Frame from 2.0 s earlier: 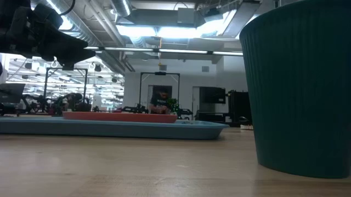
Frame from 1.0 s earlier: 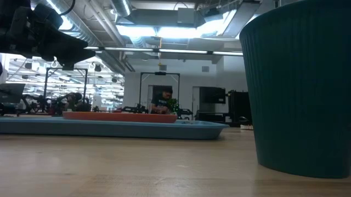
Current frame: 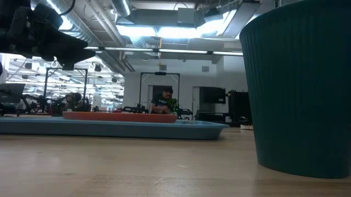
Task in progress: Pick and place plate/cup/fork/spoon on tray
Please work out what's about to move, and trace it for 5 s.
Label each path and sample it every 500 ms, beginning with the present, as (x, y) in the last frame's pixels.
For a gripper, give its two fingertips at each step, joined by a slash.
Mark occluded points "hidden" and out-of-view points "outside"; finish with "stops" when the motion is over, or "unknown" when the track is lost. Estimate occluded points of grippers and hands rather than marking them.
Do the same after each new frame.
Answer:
robot's right gripper: outside outside outside (291, 68)/(296, 68) (209, 85)/(213, 87) (186, 113)/(190, 114) (194, 116)/(199, 117) (197, 125)/(202, 127) (197, 125)/(203, 127) (197, 125)/(203, 127) (192, 120)/(202, 122)

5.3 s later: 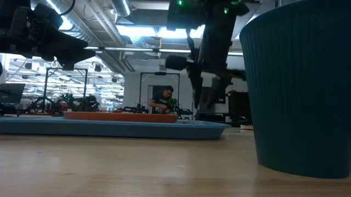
orange plate: (121, 117) (121, 117) (120, 117) (98, 117) stops
robot's right gripper: (192, 106)/(203, 108) (184, 105)/(194, 108) (178, 119)/(187, 122) (158, 112)/(167, 116) (180, 107)/(190, 108) (187, 109)/(188, 109) (190, 109)/(191, 109) (191, 110)/(191, 110) (183, 108)/(184, 108) (189, 118)/(190, 118) (188, 123)/(189, 123)

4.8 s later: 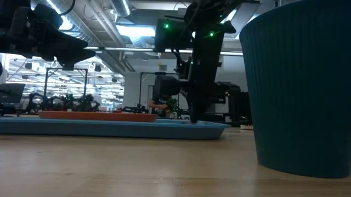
robot's right gripper: (189, 118)/(190, 118) (187, 123)/(188, 123) (187, 122)/(188, 122) (193, 124)/(193, 124) (187, 124)/(188, 124) (180, 122)/(181, 122) (189, 94)/(190, 94) (223, 50)/(231, 54) (273, 23)/(278, 34) (251, 42)/(253, 50) (258, 56)/(257, 64)

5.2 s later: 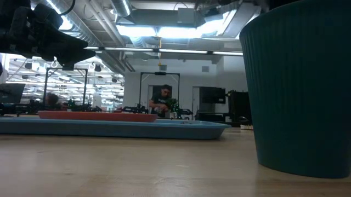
dark green ribbed cup: (303, 88) (264, 86) (198, 45) (180, 75) (175, 99) (173, 104) (171, 106) stops
robot's right gripper: (255, 73)/(254, 78) (237, 78)/(237, 79) (191, 14)/(191, 14) (181, 59)/(181, 59) (176, 86)/(176, 86) (176, 93)/(176, 93) (172, 95)/(174, 95) (173, 94)/(178, 95) (172, 86)/(179, 87) (178, 50)/(185, 53) (191, 45)/(196, 50)

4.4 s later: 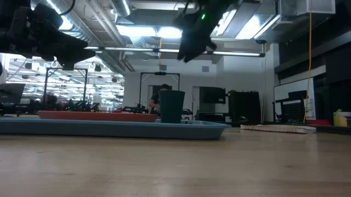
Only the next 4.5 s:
robot's right gripper: (176, 59)/(183, 61) (183, 42)/(188, 47) (243, 62)/(246, 69) (269, 60)/(262, 69) (293, 41)/(279, 50) (305, 30)/(289, 39) stops

